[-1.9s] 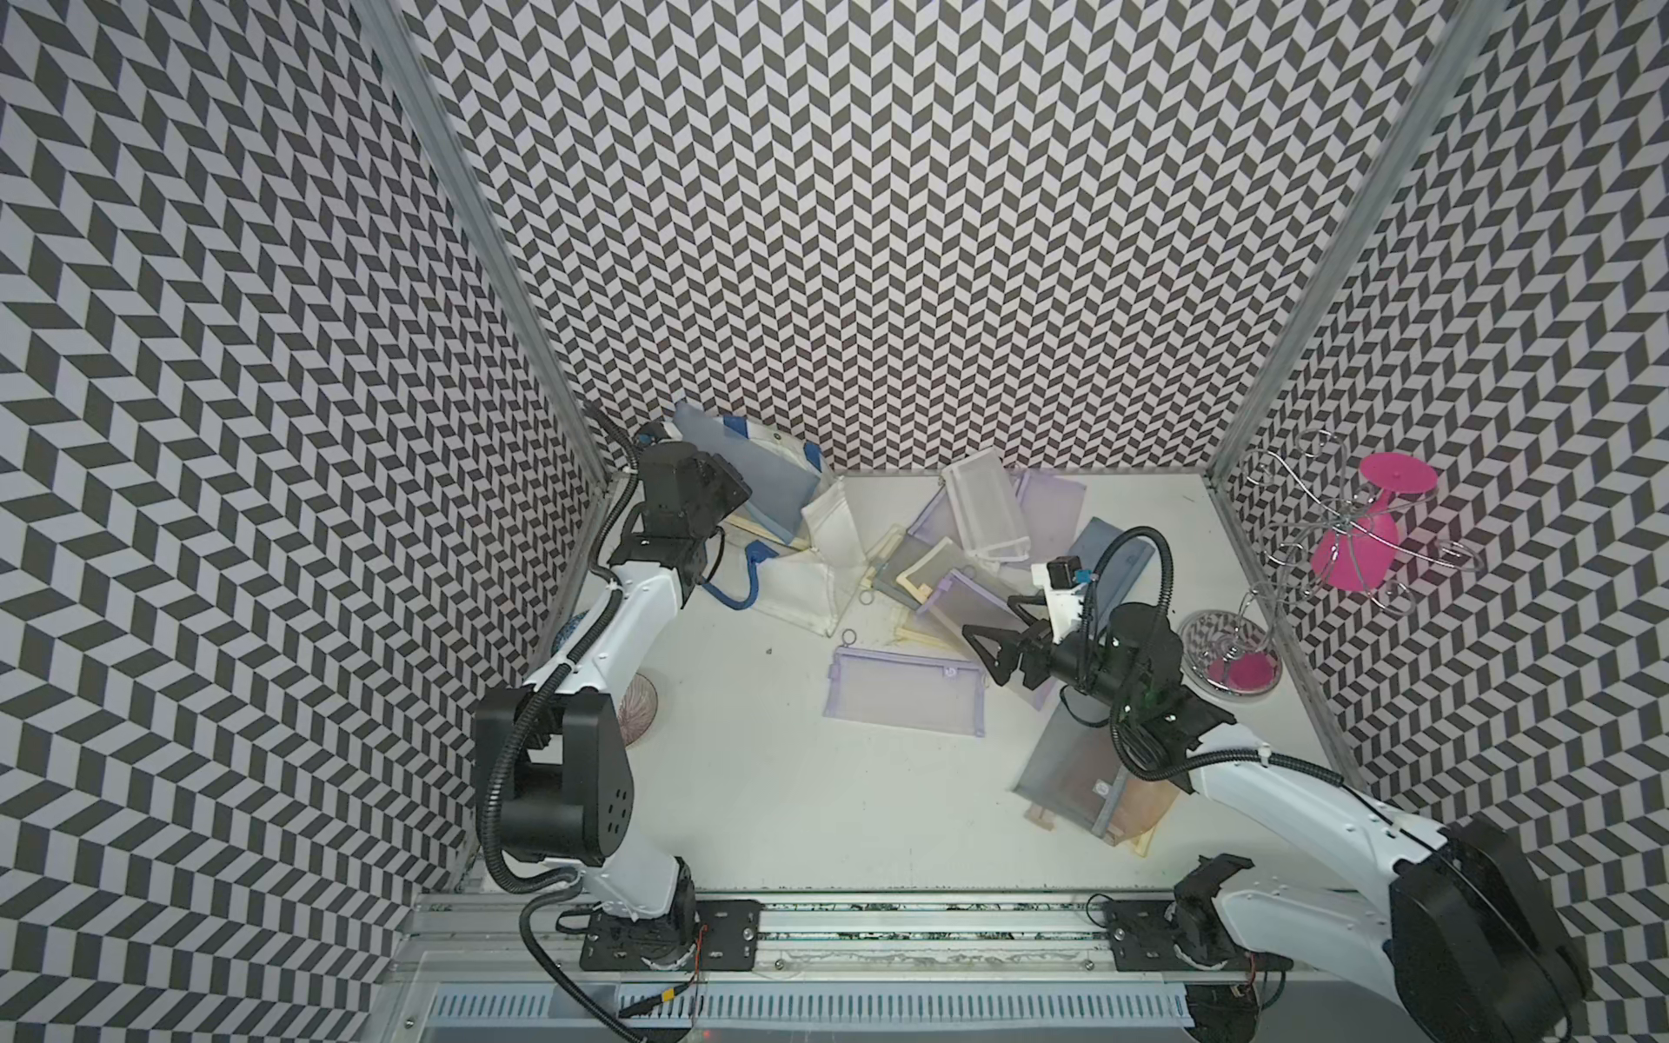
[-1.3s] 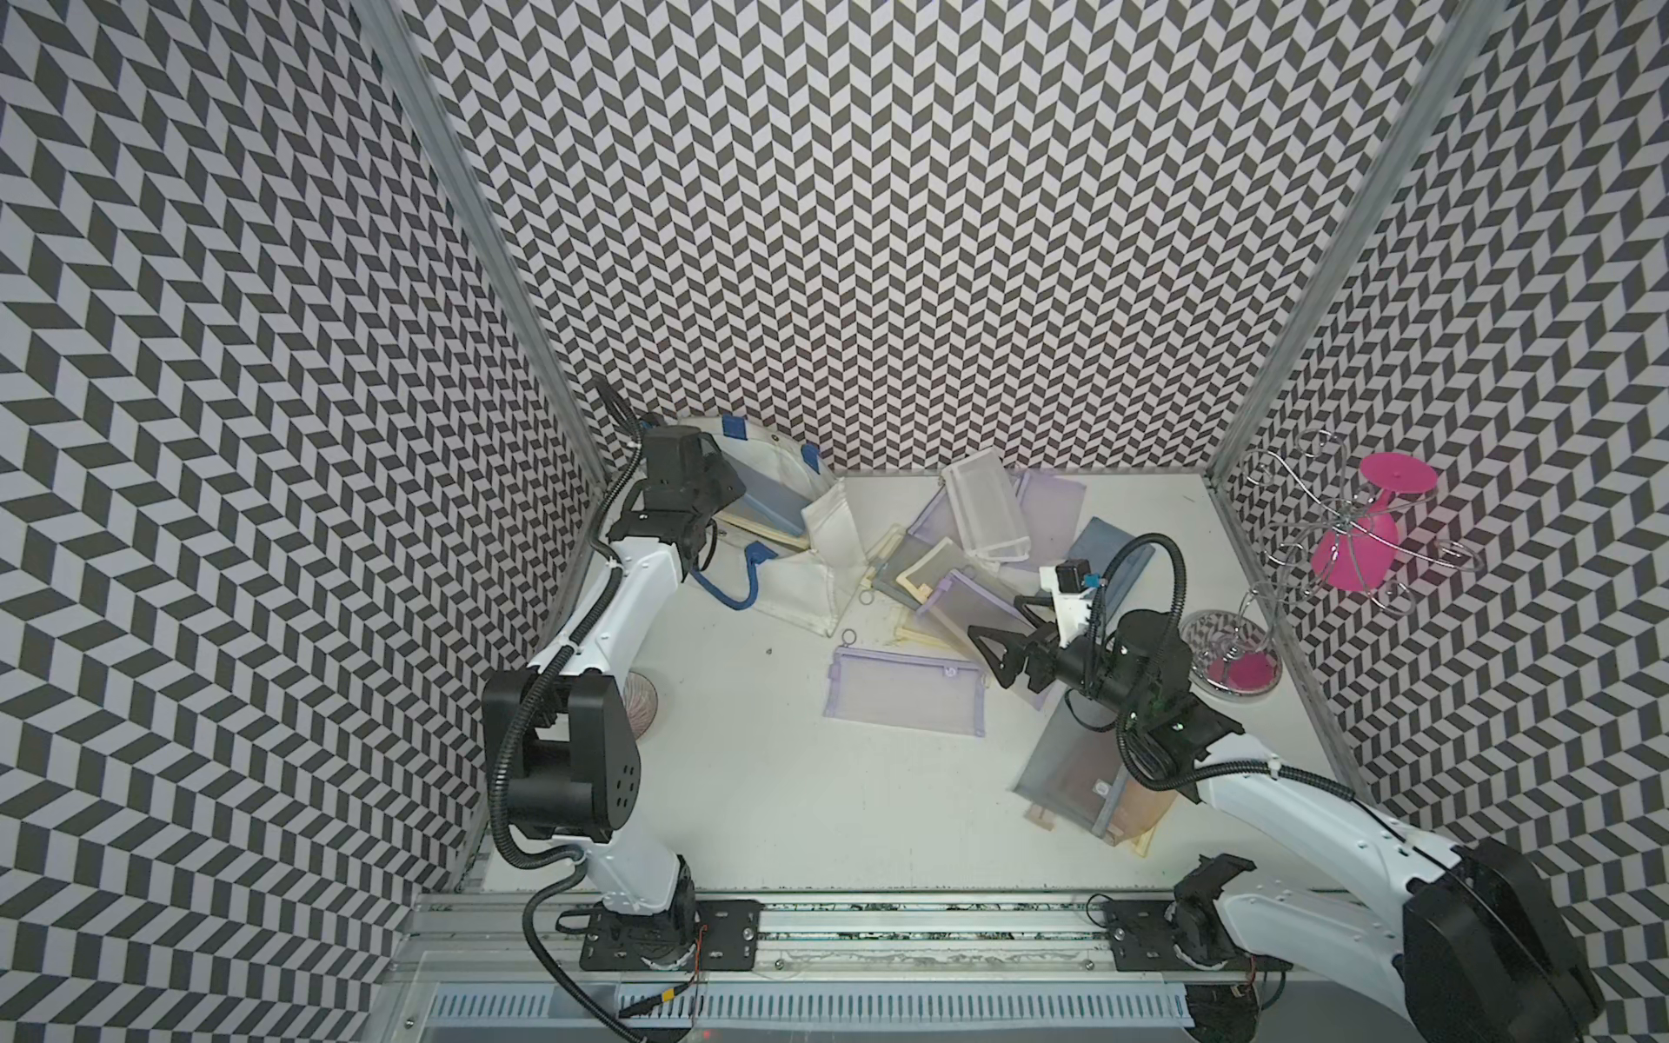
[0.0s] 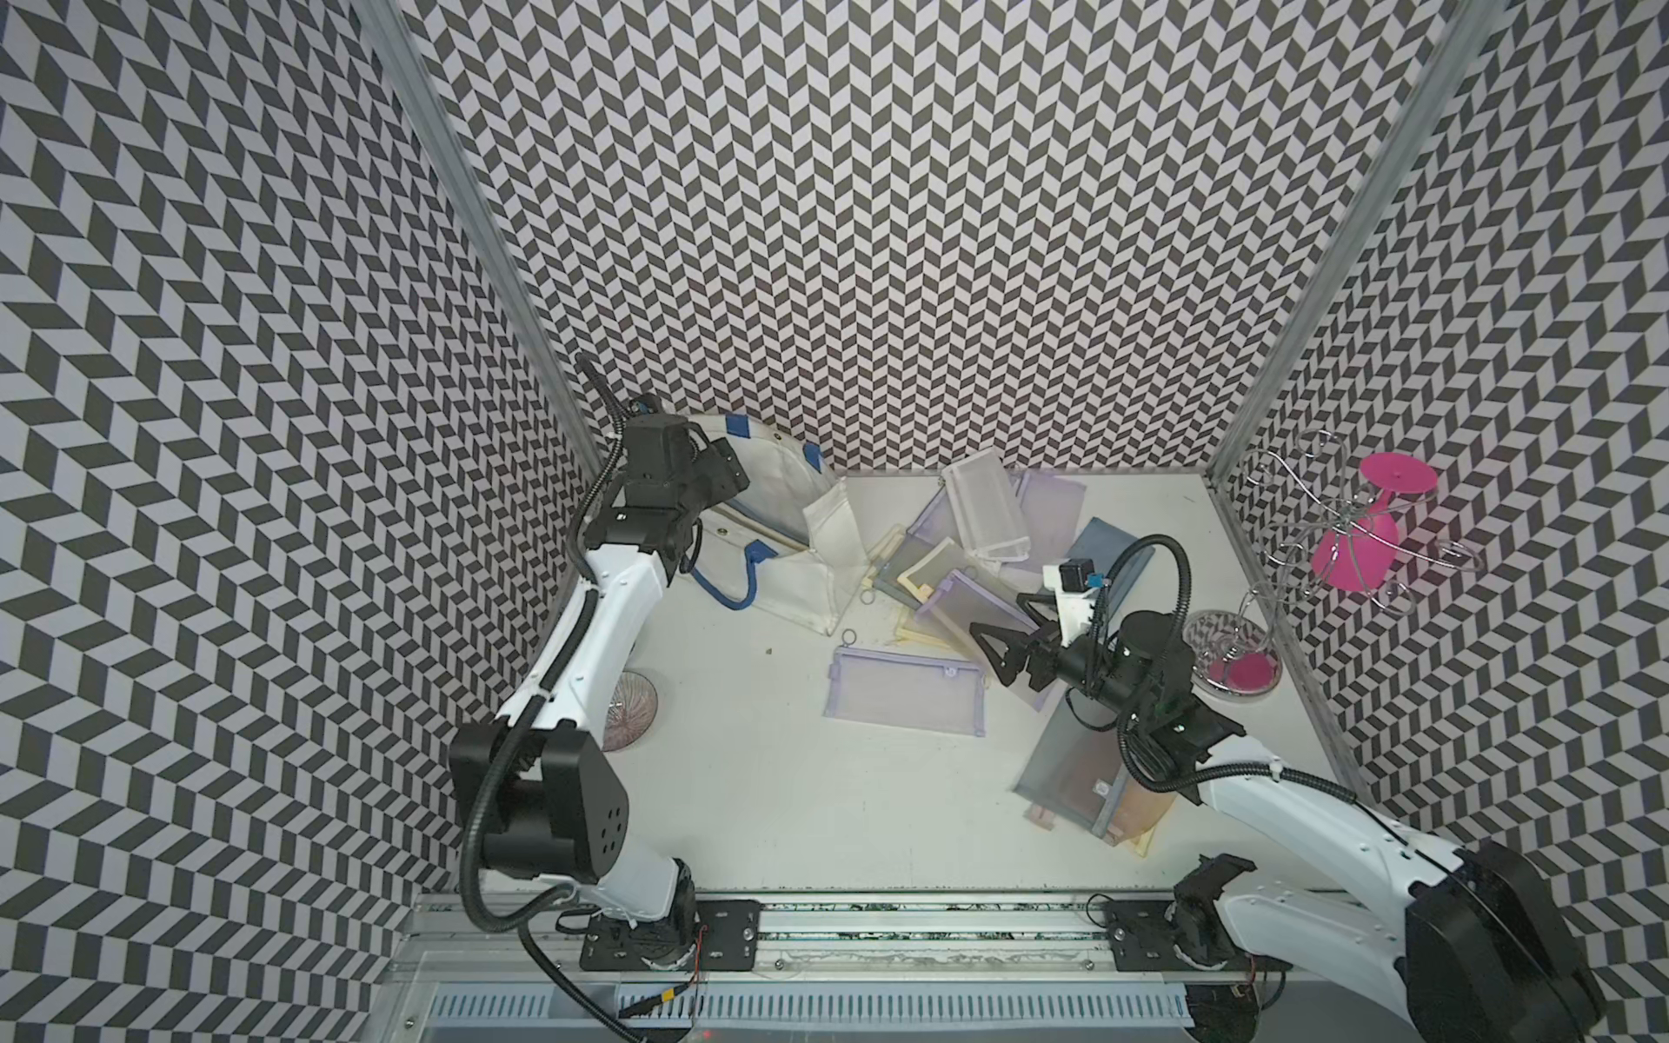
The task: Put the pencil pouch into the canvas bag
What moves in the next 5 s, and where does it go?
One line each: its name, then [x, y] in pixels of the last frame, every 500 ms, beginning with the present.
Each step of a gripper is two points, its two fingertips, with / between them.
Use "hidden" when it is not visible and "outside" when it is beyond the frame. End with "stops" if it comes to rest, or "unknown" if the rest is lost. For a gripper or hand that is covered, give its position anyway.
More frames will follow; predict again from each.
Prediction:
left gripper: [733, 451]/[746, 482] [856, 611]/[848, 659] [881, 716]/[865, 754] [851, 701]/[841, 733] [858, 701]/[850, 720] [878, 681]/[872, 694] [886, 669]/[881, 679] [884, 667]/[881, 675] [861, 655]/[885, 683] [842, 650]/[891, 695] [910, 697]/[919, 711]
right gripper: [970, 626]/[1017, 597] [943, 638]/[987, 610] [888, 649]/[921, 626] [893, 671]/[921, 651] [897, 678]/[926, 657] [904, 680]/[935, 651] [916, 692]/[941, 646] [926, 709]/[944, 657] [921, 705]/[937, 694] [924, 690]/[932, 685] [930, 688]/[938, 683]

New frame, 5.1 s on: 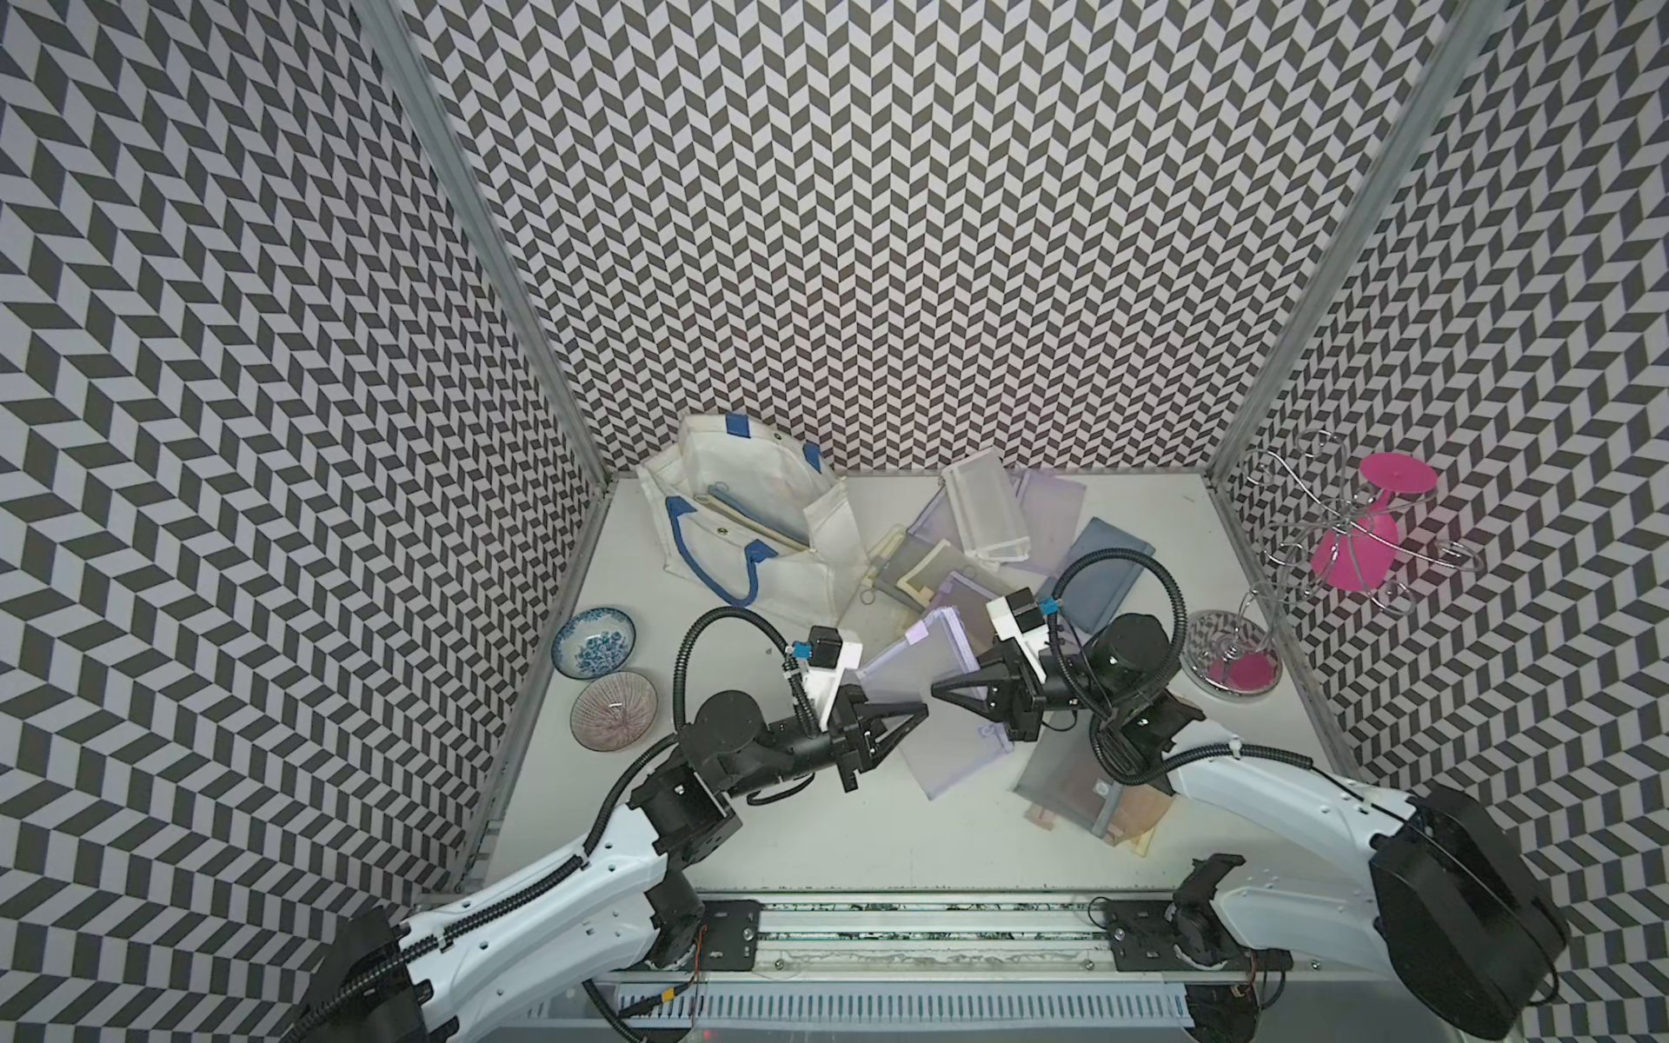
purple mesh pouch: [939, 701] [918, 681] [825, 600] [760, 502] [695, 476] [717, 482] [739, 488] stops
left gripper: [926, 707]/[926, 714] [907, 678]/[907, 683] [823, 597]/[823, 605] [750, 496]/[747, 506] [686, 467]/[686, 478] [713, 470]/[715, 485] [739, 474]/[744, 491] [762, 463]/[774, 496] [867, 568]/[865, 613] [945, 683]/[930, 724] [956, 661]/[943, 694]
right gripper: [931, 688]/[939, 683] [947, 704]/[960, 641] [964, 675]/[971, 624] [962, 641]/[997, 606] [970, 631]/[1010, 600] [971, 630]/[1012, 598] [972, 629]/[1014, 597] [974, 626]/[1016, 596] [974, 619]/[1020, 599] stops

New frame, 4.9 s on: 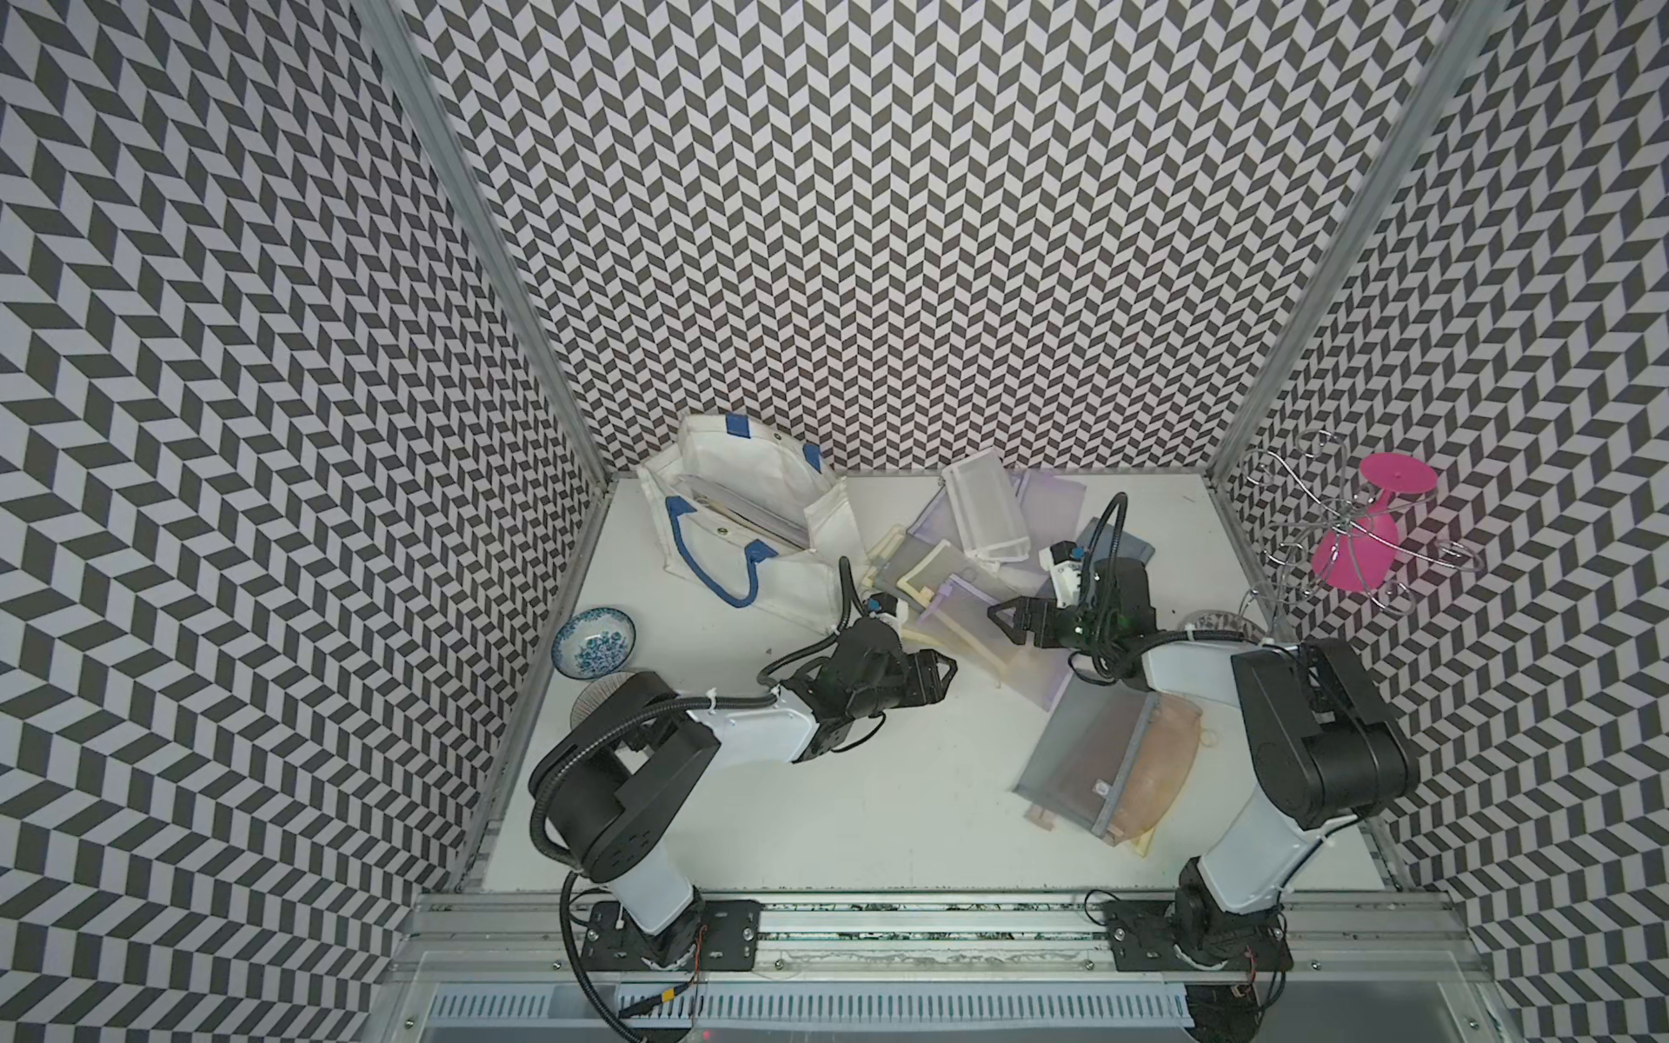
purple mesh pouch: [999, 641] [973, 665] [968, 662] [902, 610] [816, 539] [738, 475] [743, 482] [754, 495] stops
left gripper: [957, 662]/[944, 696] [952, 654]/[941, 683] [955, 654]/[949, 665] [896, 596]/[892, 605] [809, 520]/[808, 529] [725, 458]/[726, 471] [733, 466]/[735, 480] [753, 474]/[755, 490] [759, 471]/[768, 498] [815, 510]/[824, 554] [911, 622]/[899, 674]
right gripper: [988, 610]/[1022, 600] [973, 652]/[1004, 639] [970, 654]/[1001, 641] [988, 640]/[1024, 619] [998, 630]/[1037, 605] [996, 628]/[1035, 604] [998, 627]/[1035, 601] [1000, 626]/[1037, 600] [1001, 626]/[1038, 600] [997, 626]/[1036, 604] [980, 590]/[1024, 578]

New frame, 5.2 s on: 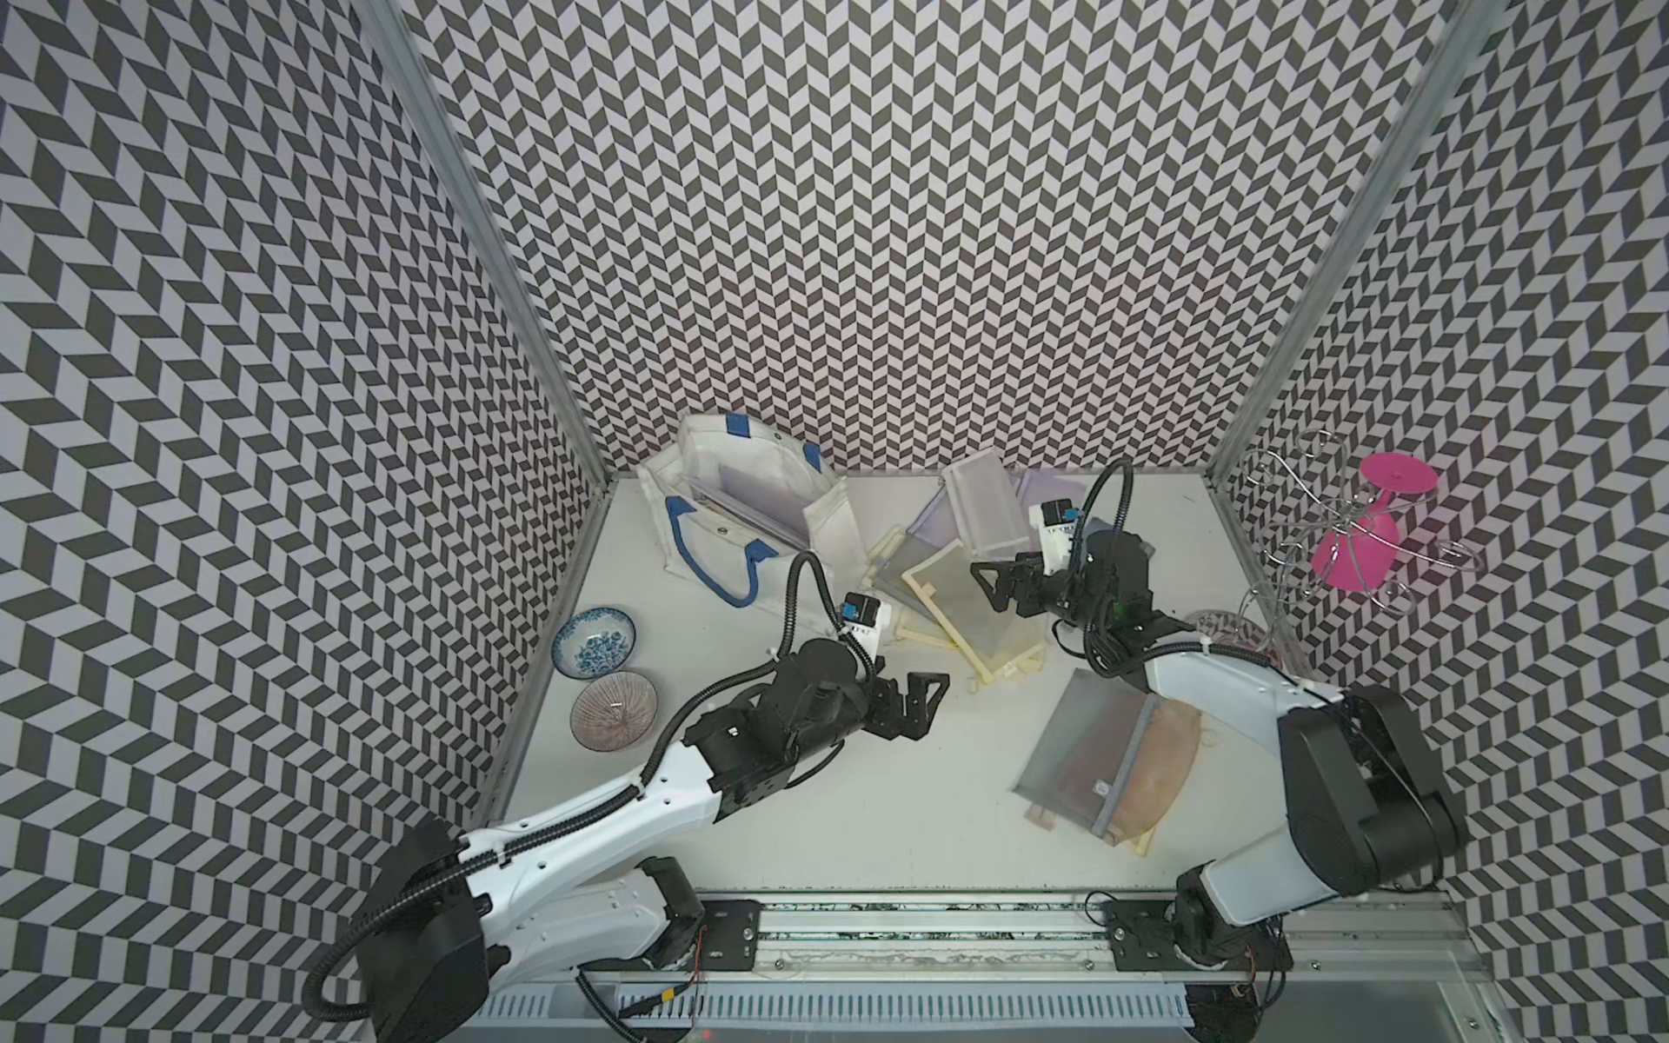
cream-edged mesh pouch: [970, 608] [970, 608] [971, 609] [973, 617] [975, 641] [974, 662] [979, 662] [983, 662] [968, 670] [887, 599] [733, 462]
left gripper: [949, 678]/[926, 730] [953, 684]/[937, 726] [941, 666]/[928, 703] [924, 667]/[911, 701] [906, 665]/[893, 702] [907, 665]/[894, 701] [944, 654]/[931, 686] [958, 656]/[949, 675] [952, 660]/[947, 670] [873, 598]/[872, 609] [728, 464]/[730, 477]
right gripper: [970, 566]/[1017, 558] [980, 604]/[1014, 596] [974, 627]/[1008, 616] [971, 659]/[1002, 647] [960, 694]/[993, 677] [957, 679]/[996, 662] [985, 659]/[1018, 645] [989, 654]/[1020, 644] [981, 652]/[1017, 644] [995, 639]/[1032, 624] [991, 639]/[1030, 618]

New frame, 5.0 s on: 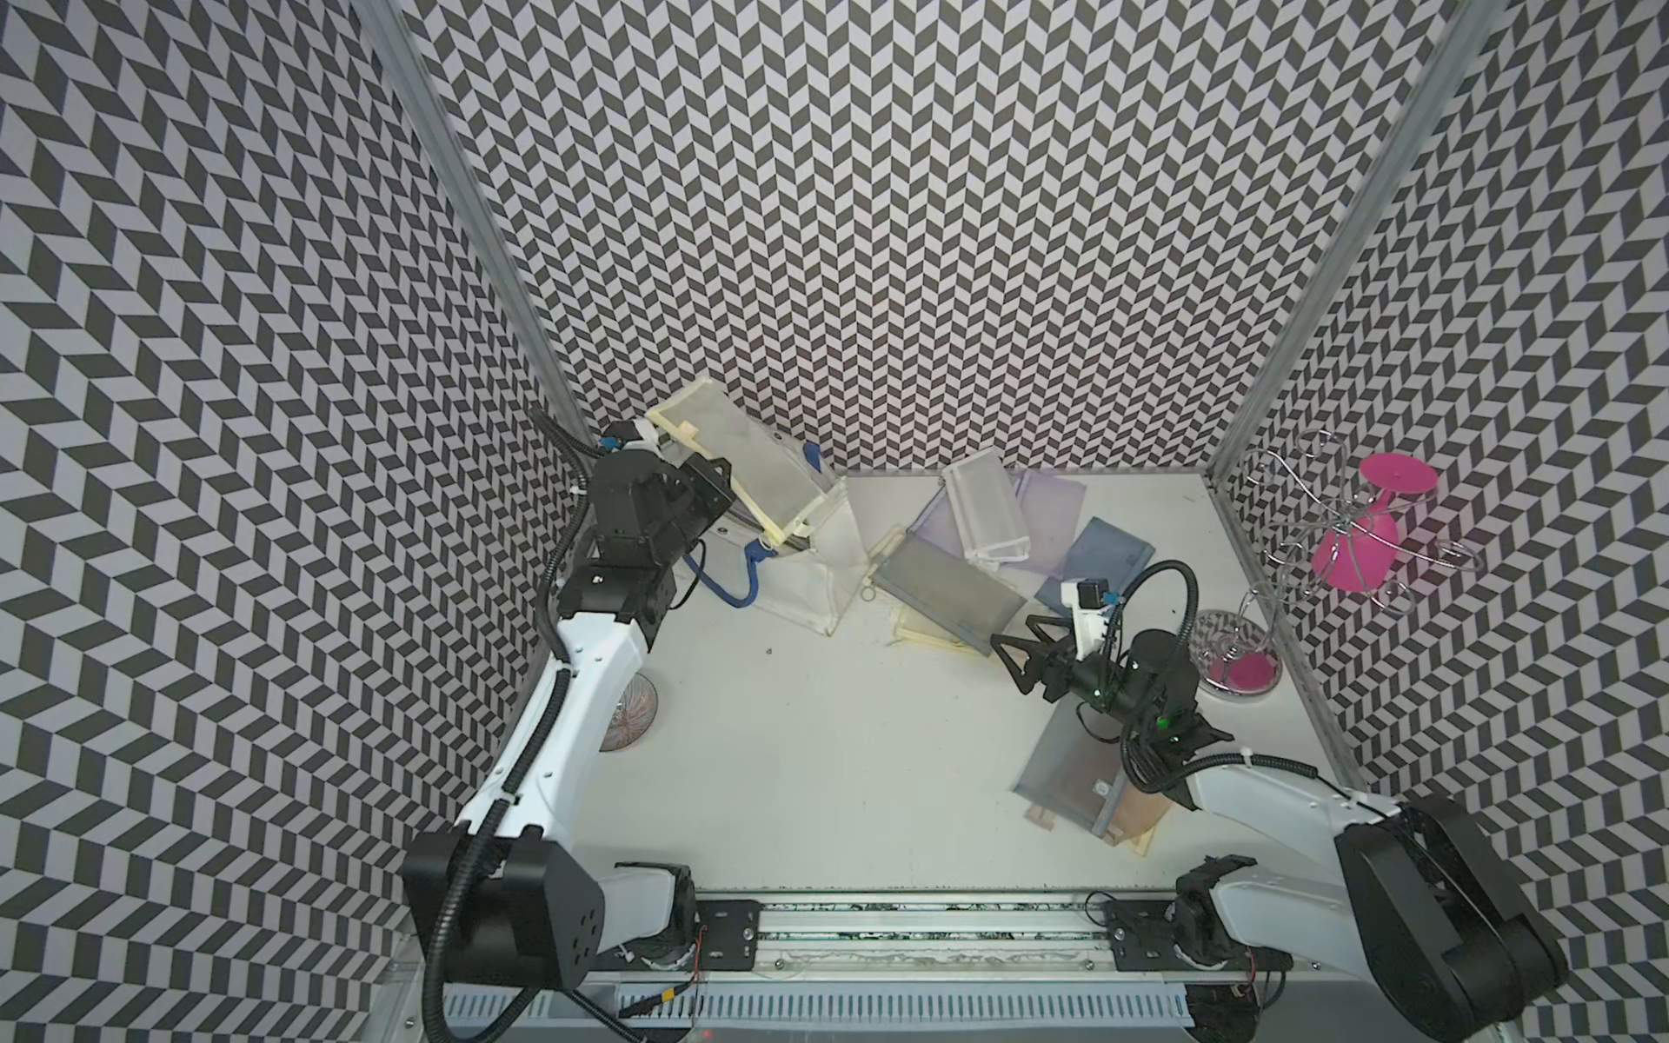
gray mesh pouch: [949, 592] [949, 592] [949, 592] [949, 592] [949, 592] [949, 592] [949, 592] [955, 615] [934, 693] [941, 734] [938, 743]
white mesh pouch: [986, 506] [986, 506] [986, 506] [986, 506] [986, 506] [986, 506] [986, 506] [986, 505] [983, 532] [984, 564] [985, 578]
yellow mesh pouch: [965, 621] [965, 621] [965, 621] [965, 621] [965, 621] [965, 621] [965, 621] [959, 630] [907, 652] stops
small purple pouch: [955, 529] [955, 529] [955, 529] [955, 529] [955, 529] [955, 529] [955, 529] [961, 551] [949, 608] [954, 645] [960, 662]
left gripper: [728, 464]/[730, 477] [716, 484]/[717, 494] [734, 481]/[738, 497] [737, 467]/[747, 491] [786, 512]/[790, 550] [905, 652]/[881, 707] [910, 681]/[887, 735] [886, 669]/[865, 724] [871, 660]/[850, 715] [880, 678]/[860, 727] [895, 711]/[878, 750]
right gripper: [991, 639]/[1030, 618] [990, 638]/[1028, 611] [988, 639]/[1025, 611] [986, 639]/[1025, 612] [970, 619]/[1009, 597] [931, 568]/[970, 558] [910, 535]/[939, 521] [938, 576]/[964, 563] [924, 653]/[953, 640] [931, 697]/[965, 682] [938, 720]/[971, 704]

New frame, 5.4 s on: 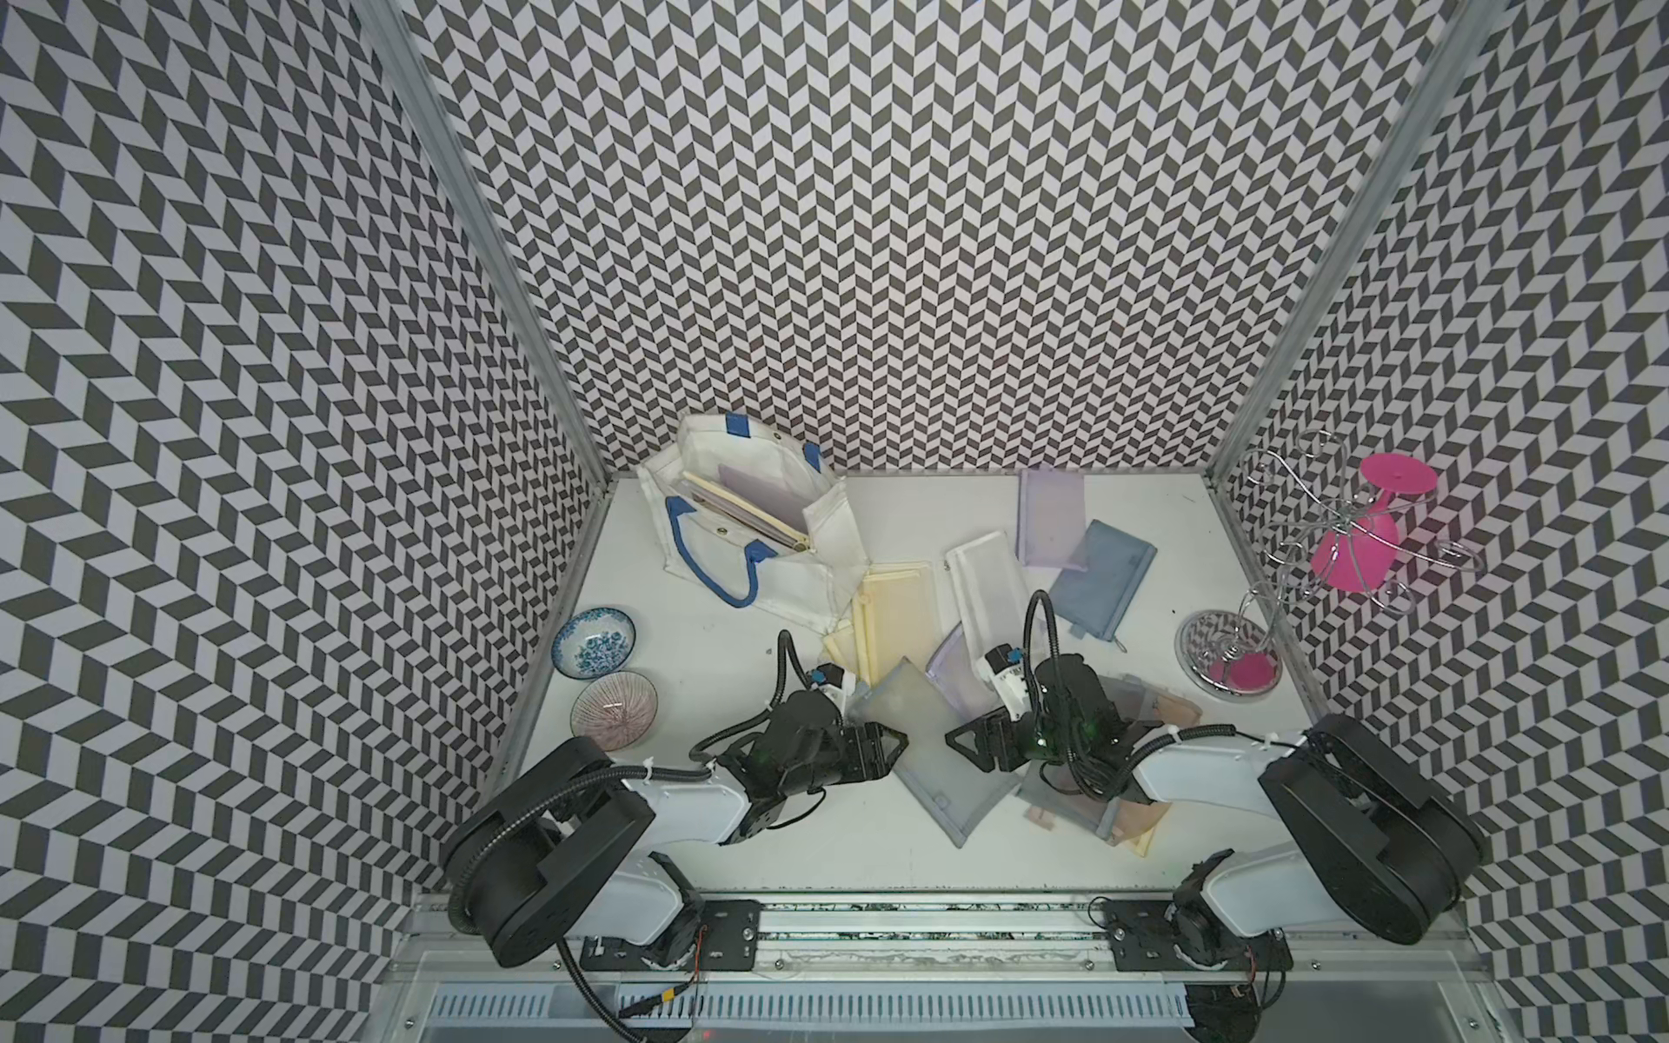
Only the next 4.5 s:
gray mesh pouch: [936, 751] [936, 732] [936, 714] [934, 699] [920, 700] [864, 631] [714, 462] [732, 480] [750, 499] [754, 503]
white mesh pouch: [986, 589] [1000, 598] [1014, 606] stops
left gripper: [907, 738]/[892, 769] [901, 718]/[883, 756] [894, 699]/[873, 743] [894, 686]/[874, 722] [895, 688]/[892, 696] [845, 622]/[843, 631] [701, 459]/[704, 472] [725, 472]/[728, 485] [749, 485]/[751, 498] [733, 467]/[741, 490]
right gripper: [944, 738]/[975, 722] [939, 728]/[962, 716] [935, 717]/[949, 709] [928, 709]/[936, 704] [922, 713]/[936, 699] [922, 676]/[952, 638] [941, 628]/[994, 597] [947, 625]/[999, 592] stops

